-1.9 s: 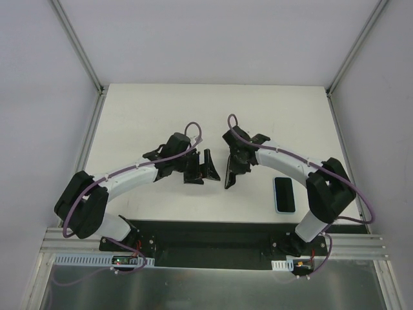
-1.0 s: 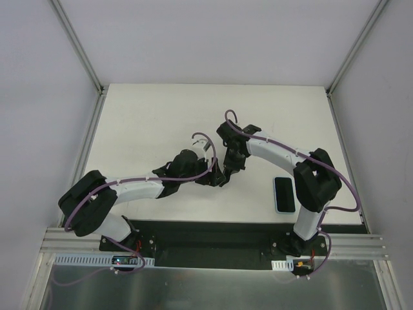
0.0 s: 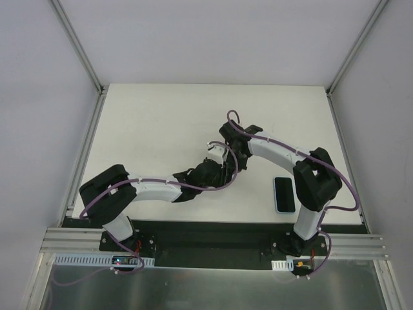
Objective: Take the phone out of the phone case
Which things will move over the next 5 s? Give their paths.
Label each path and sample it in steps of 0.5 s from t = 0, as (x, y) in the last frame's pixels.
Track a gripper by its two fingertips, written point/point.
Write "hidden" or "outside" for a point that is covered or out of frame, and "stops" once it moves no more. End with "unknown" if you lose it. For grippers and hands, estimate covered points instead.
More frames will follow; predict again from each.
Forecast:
black phone case: (229, 169) (231, 169) (235, 172) (243, 177) (255, 172) (270, 158) (278, 153) stops
black phone: (228, 168) (229, 168) (227, 169) (219, 166) (209, 160) (197, 152) (193, 146) (198, 146) stops
phone in light blue case: (285, 195) (285, 195) (285, 195) (285, 195) (285, 195) (285, 195) (285, 195) (285, 195) (285, 195) (278, 194) (269, 194)
robot's left gripper: (220, 172)/(227, 175) (224, 172)/(224, 173) (224, 175)/(224, 176) (213, 171)/(214, 171) (203, 167)/(204, 167) (187, 155)/(188, 156) (192, 153)/(193, 154) (198, 151)/(204, 154) (193, 142)/(214, 151) (181, 137)/(204, 141) (182, 143)/(205, 147)
robot's right gripper: (231, 172)/(232, 173) (231, 172)/(232, 172) (234, 176)/(234, 176) (250, 184)/(250, 184) (259, 181)/(260, 181) (275, 154)/(276, 154) (279, 149)/(296, 160) (284, 180)/(303, 191) (275, 190)/(294, 200) (266, 195)/(288, 199) (258, 198)/(279, 199)

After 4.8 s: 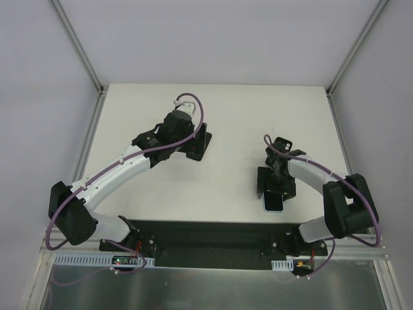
phone in light blue case: (273, 194) (262, 193) (249, 191) (237, 187) (228, 185) (227, 182) (225, 178) (225, 169) stops
robot's left gripper: (182, 141)/(205, 145) (185, 146)/(207, 148) (199, 162)/(217, 159) (211, 175)/(223, 166) (218, 174)/(226, 166) (226, 178)/(227, 177) (224, 174)/(225, 173) (224, 165)/(225, 164) stops
robot's right gripper: (260, 197)/(282, 199) (258, 199)/(276, 200) (239, 196)/(256, 196) (227, 191)/(243, 192) (219, 190)/(235, 190) (218, 186)/(234, 187) (228, 177)/(247, 179) (240, 181)/(260, 183) stops

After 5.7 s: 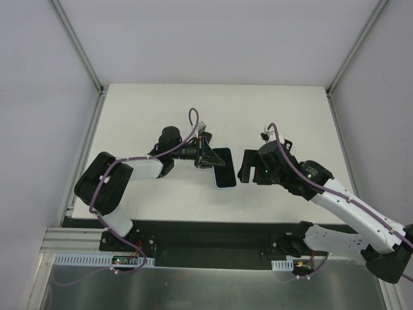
phone in light blue case: (224, 168) (223, 169) (221, 170) (219, 165) (218, 162) (218, 161) (219, 161) (218, 159) (217, 160) (217, 162) (215, 164)
robot's left gripper: (224, 164)/(225, 164) (224, 165)/(224, 164) (223, 165)/(223, 165) (219, 161)/(220, 160) (219, 158)/(220, 157) (219, 156)/(220, 154) (220, 157)/(220, 155) (219, 154)/(220, 153) (218, 156)/(219, 154) (218, 158)/(219, 156) (216, 160)/(217, 158)
robot's right gripper: (239, 174)/(260, 175) (237, 181)/(259, 179) (235, 182)/(256, 179) (231, 178)/(253, 177) (231, 175)/(251, 175) (233, 172)/(252, 171) (231, 173)/(251, 170) (232, 170)/(251, 168) (230, 172)/(249, 170) stops

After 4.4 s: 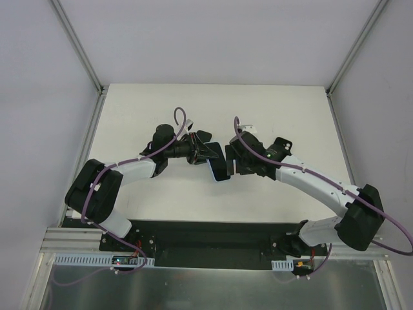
robot's left gripper: (218, 157)/(219, 155) (216, 159)/(217, 157) (219, 159)/(220, 157) (221, 160)/(221, 159) (222, 162)/(222, 161) (222, 156)/(222, 155) (223, 154)/(223, 153) (222, 152)/(222, 151) (220, 149)/(221, 148) (220, 151)/(220, 151) (219, 157)/(219, 156)
robot's right gripper: (229, 169)/(249, 167) (227, 170)/(246, 168) (227, 180)/(246, 179) (239, 176)/(258, 178) (238, 174)/(253, 177) (235, 180)/(246, 183) (234, 176)/(247, 179) (235, 173)/(248, 176) (232, 170)/(245, 174) (231, 166)/(243, 169) (221, 157)/(227, 159)

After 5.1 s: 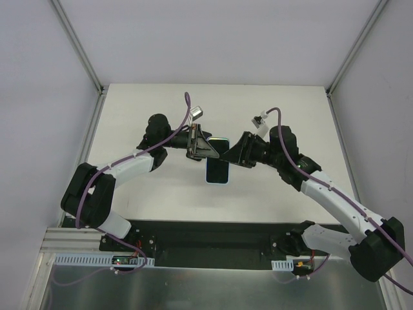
phone in light blue case: (217, 161) (221, 158) (227, 160) (230, 156) (230, 155) (229, 157) (228, 159) (227, 158) (226, 153) (223, 147) (220, 144)
robot's left gripper: (219, 156)/(219, 155) (223, 152)/(223, 151) (225, 154)/(224, 148) (226, 165)/(226, 158) (227, 162)/(227, 161) (225, 166)/(225, 165) (225, 168)/(225, 166) (224, 168)/(224, 167) (222, 165)/(222, 164) (221, 161)/(220, 161) (220, 158)/(220, 158)
robot's right gripper: (220, 157)/(224, 159) (225, 156)/(225, 156) (230, 157)/(231, 157) (235, 153)/(236, 154) (235, 150)/(235, 151) (240, 143)/(246, 148) (244, 143)/(247, 147) (243, 143)/(243, 143) (240, 134)/(240, 135) (235, 124)/(235, 124) (228, 114)/(228, 114)

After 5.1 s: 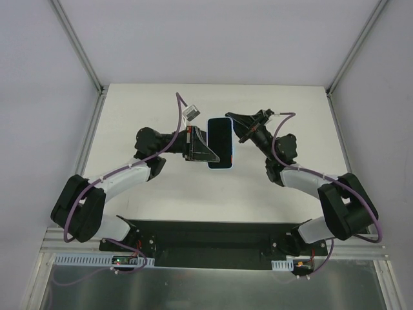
phone in light blue case: (220, 143) (216, 146) (216, 149) (216, 150) (216, 150) (216, 150) (215, 150) (213, 149) (208, 152) (205, 162) (202, 158)
robot's left gripper: (220, 159)/(219, 159) (214, 162)/(213, 162) (213, 166)/(212, 166) (213, 167)/(213, 167) (213, 167)/(213, 167) (213, 166)/(212, 166) (213, 166)/(212, 166) (212, 165)/(211, 164) (207, 169)/(206, 169) (204, 179)/(203, 179) (203, 176)/(202, 176)
robot's right gripper: (227, 113)/(227, 113) (218, 125)/(218, 125) (244, 124)/(251, 128) (237, 139)/(250, 140) (239, 133)/(252, 134) (234, 130)/(247, 131) (234, 128)/(247, 129) (229, 130)/(243, 131) (216, 133)/(226, 135) (212, 145)/(219, 144) (204, 146)/(211, 145)

